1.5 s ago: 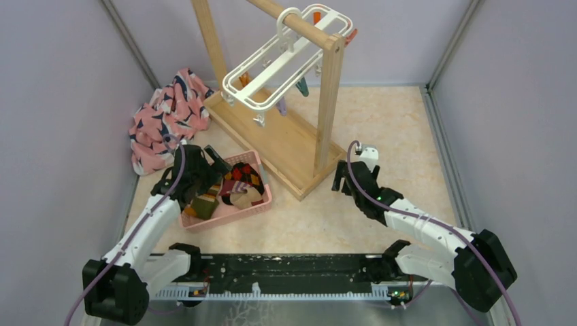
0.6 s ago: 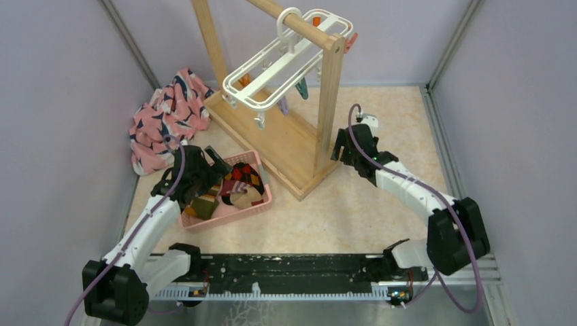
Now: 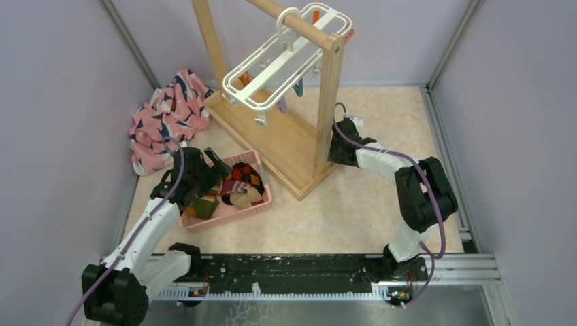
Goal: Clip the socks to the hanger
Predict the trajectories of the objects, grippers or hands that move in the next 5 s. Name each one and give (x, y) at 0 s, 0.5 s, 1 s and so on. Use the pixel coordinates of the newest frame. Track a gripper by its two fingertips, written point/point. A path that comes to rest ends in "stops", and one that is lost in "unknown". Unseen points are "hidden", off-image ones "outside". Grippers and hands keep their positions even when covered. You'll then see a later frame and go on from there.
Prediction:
wooden hanging rack: (274, 106) (271, 106) (268, 105) (267, 104) (268, 104) (268, 103) (277, 97) (297, 91) stops
white clip hanger: (288, 57) (296, 57) (305, 57) (311, 59) (313, 58) (315, 57) (324, 49) (350, 34) (345, 31) (343, 33) (339, 34)
robot's left gripper: (212, 184)/(230, 169) (213, 184)/(231, 170) (214, 185)/(232, 170) (215, 184)/(233, 169) (212, 182)/(231, 168) (210, 184)/(228, 170) (208, 187)/(227, 172) (209, 184)/(229, 169) (214, 167)/(234, 155) (213, 160)/(233, 150) (212, 158)/(232, 150)
robot's right gripper: (333, 158)/(345, 160) (349, 140)/(353, 142) (355, 131)/(373, 140) (328, 164)/(336, 165) (300, 149)/(300, 149) (293, 135)/(293, 135) (311, 122)/(311, 122) (331, 115)/(344, 115) (328, 143)/(342, 142) (324, 162)/(338, 159) (336, 107)/(355, 101)

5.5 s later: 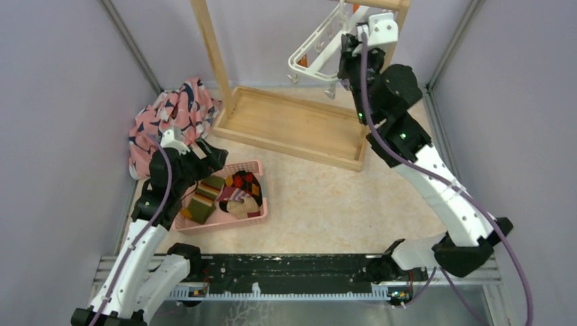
white clip hanger: (335, 35) (336, 32) (343, 25) (350, 18) (349, 18) (347, 17) (342, 17) (335, 19) (329, 20) stops
robot's left gripper: (206, 160)/(226, 151) (202, 163)/(223, 154) (200, 165)/(222, 156) (201, 166)/(223, 157) (202, 165)/(224, 156) (202, 166)/(223, 157) (201, 167)/(223, 158) (202, 167)/(223, 158) (203, 167)/(225, 158) (214, 157)/(234, 151) (252, 122)/(272, 124)
robot's right gripper: (344, 33)/(346, 33) (338, 6)/(339, 6) outside (313, 13)/(313, 13) outside outside outside outside (320, 3)/(320, 3) (346, 16)/(358, 14) (369, 43)/(387, 40)

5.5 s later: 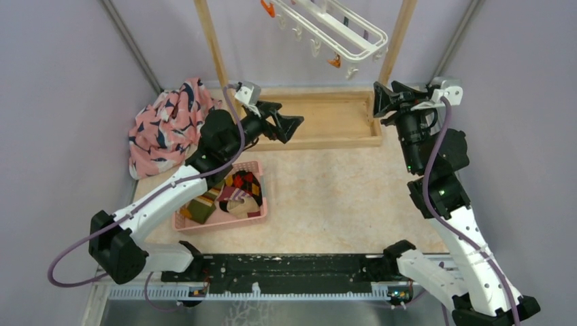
robot's left gripper: (282, 105)/(303, 117) (301, 81)/(323, 98) (319, 69)/(342, 86) (315, 63)/(340, 82) (318, 59)/(340, 74) (313, 45)/(331, 58) (319, 58)/(335, 73) (323, 52)/(338, 69) (328, 50)/(342, 66) (331, 49)/(344, 64) (333, 51)/(345, 63)
robot's right gripper: (378, 81)/(393, 80) (381, 91)/(395, 90) (371, 95)/(385, 94) (378, 107)/(391, 105) (368, 105)/(380, 103) (355, 102)/(367, 100) stops

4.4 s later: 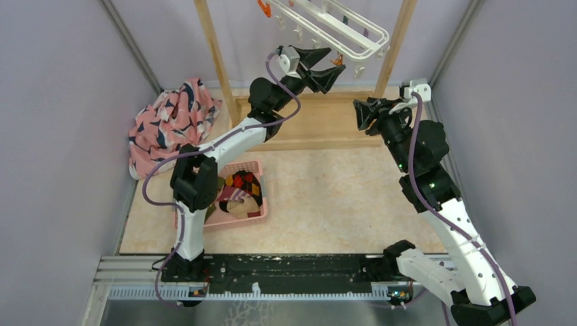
robot's left gripper: (330, 49)/(344, 64) (332, 50)/(345, 63) (334, 53)/(344, 64) (340, 62)/(340, 62) (335, 67)/(335, 68) (334, 73)/(334, 74) (327, 72)/(327, 72) stops
robot's right gripper: (356, 99)/(368, 97) (356, 99)/(368, 97) (356, 99)/(368, 97) (357, 98)/(369, 96) (340, 77)/(351, 74) (324, 70)/(336, 66) (320, 72)/(337, 68) (314, 72)/(331, 68) (308, 72)/(325, 66) (309, 70)/(329, 64) (311, 69)/(329, 64)

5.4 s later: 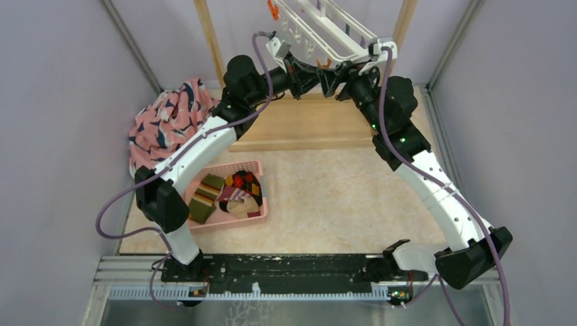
white clip hanger: (325, 23) (325, 25) (318, 24) (320, 22) (321, 19) (313, 19) (303, 20) (294, 22) stops
robot's left gripper: (328, 75)/(328, 75) (329, 74)/(329, 74) (328, 73)/(328, 74) (330, 74)/(330, 74) (327, 73)/(327, 73) (323, 76)/(328, 82) (319, 110)/(327, 121) (267, 125)/(290, 132) (234, 160)/(258, 152) (214, 186)/(235, 175) (201, 201)/(221, 188)
robot's right gripper: (319, 67)/(337, 64) (322, 60)/(340, 57) (318, 55)/(336, 53) (314, 60)/(332, 57) (317, 56)/(325, 54) (322, 49)/(323, 49) (325, 48)/(327, 47) (323, 52)/(325, 52) (324, 54)/(326, 54) stops

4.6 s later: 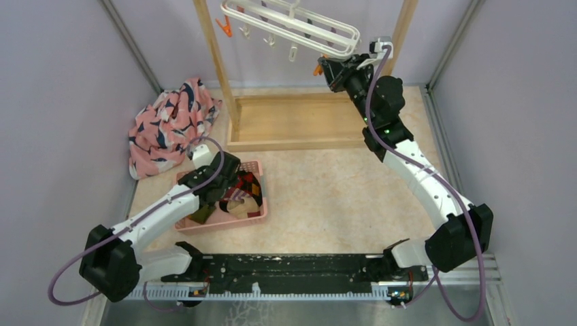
white clip hanger: (290, 24) (291, 25) (292, 25) (292, 25) (292, 24) (293, 24) (293, 24) (294, 24) (294, 24) (303, 24) (306, 24)
olive green striped sock: (203, 200) (207, 197) (211, 195) (209, 195) (208, 195) (225, 187) (246, 179) (267, 171) (286, 169) (306, 175) (308, 180)
robot's left gripper: (207, 189)/(228, 177) (204, 201)/(222, 190) (216, 191)/(216, 191) (203, 179)/(218, 167) (204, 196)/(219, 186) (213, 184)/(213, 184) (223, 156)/(224, 156) (266, 167)/(267, 167) (275, 174)/(276, 175) (309, 169)/(310, 169) (303, 177)/(316, 187)
robot's right gripper: (323, 59)/(324, 58) (325, 58)/(326, 58) (326, 58)/(327, 58) (325, 58)/(327, 58) (325, 59)/(327, 58) (326, 59)/(327, 58) (325, 59)/(326, 58) (329, 59)/(330, 59) (329, 60)/(331, 60) (338, 60)/(340, 60) (341, 60)/(342, 60)

